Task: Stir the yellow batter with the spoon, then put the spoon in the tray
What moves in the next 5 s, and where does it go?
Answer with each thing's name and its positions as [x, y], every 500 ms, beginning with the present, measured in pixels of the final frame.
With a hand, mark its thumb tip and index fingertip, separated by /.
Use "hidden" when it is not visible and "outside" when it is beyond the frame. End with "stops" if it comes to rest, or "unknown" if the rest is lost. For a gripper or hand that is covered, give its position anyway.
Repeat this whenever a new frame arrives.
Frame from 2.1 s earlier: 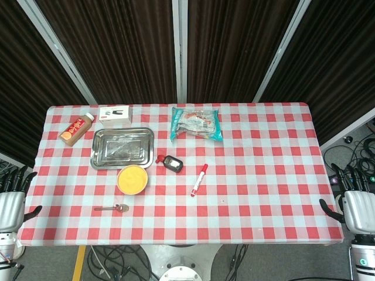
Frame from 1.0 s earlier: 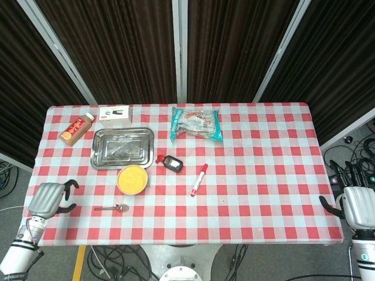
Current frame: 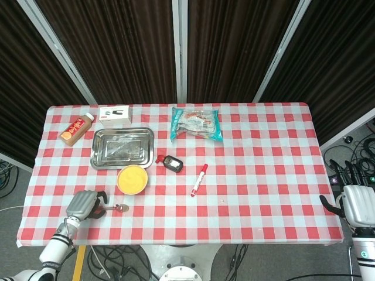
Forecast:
metal spoon: [113, 208] [113, 208] [113, 208] [113, 208] [112, 208] [108, 204] [106, 180] [118, 174] [121, 176] stops
left robot hand: [105, 211]/[106, 203] [107, 211]/[108, 205] [107, 210]/[108, 206] [107, 209]/[108, 206] [107, 209]/[108, 205] [102, 206]/[103, 202] [98, 180]/[100, 176] [111, 174]/[112, 171] [115, 177]/[119, 170] [115, 179]/[117, 172] [114, 178]/[116, 173]

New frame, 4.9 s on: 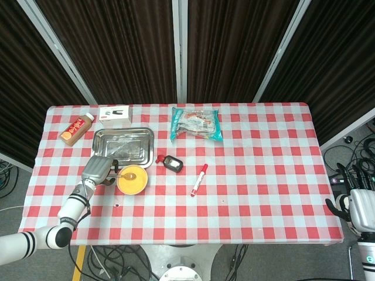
left robot hand: [114, 179]/[116, 173] [115, 178]/[116, 173] [114, 177]/[115, 173] [109, 172]/[111, 168] [114, 170]/[116, 166] [118, 172]/[120, 169] [122, 174]/[124, 171] [117, 170]/[120, 167] stops

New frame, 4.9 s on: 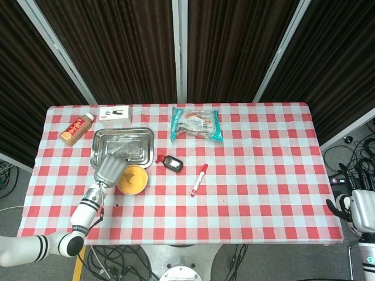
metal spoon: [125, 175] [121, 173] [121, 174] [121, 174] [122, 175] [124, 177] [125, 175] [126, 169] [121, 157] [112, 148] [114, 149]
left robot hand: [117, 172]/[120, 169] [114, 171]/[117, 168] [116, 172]/[118, 169] [116, 172]/[119, 169] [118, 174]/[120, 170] [120, 175]/[122, 171] [120, 174]/[123, 170] [120, 168]/[122, 165] [115, 157]/[116, 153] [109, 148]/[110, 144] [111, 148]/[113, 135]

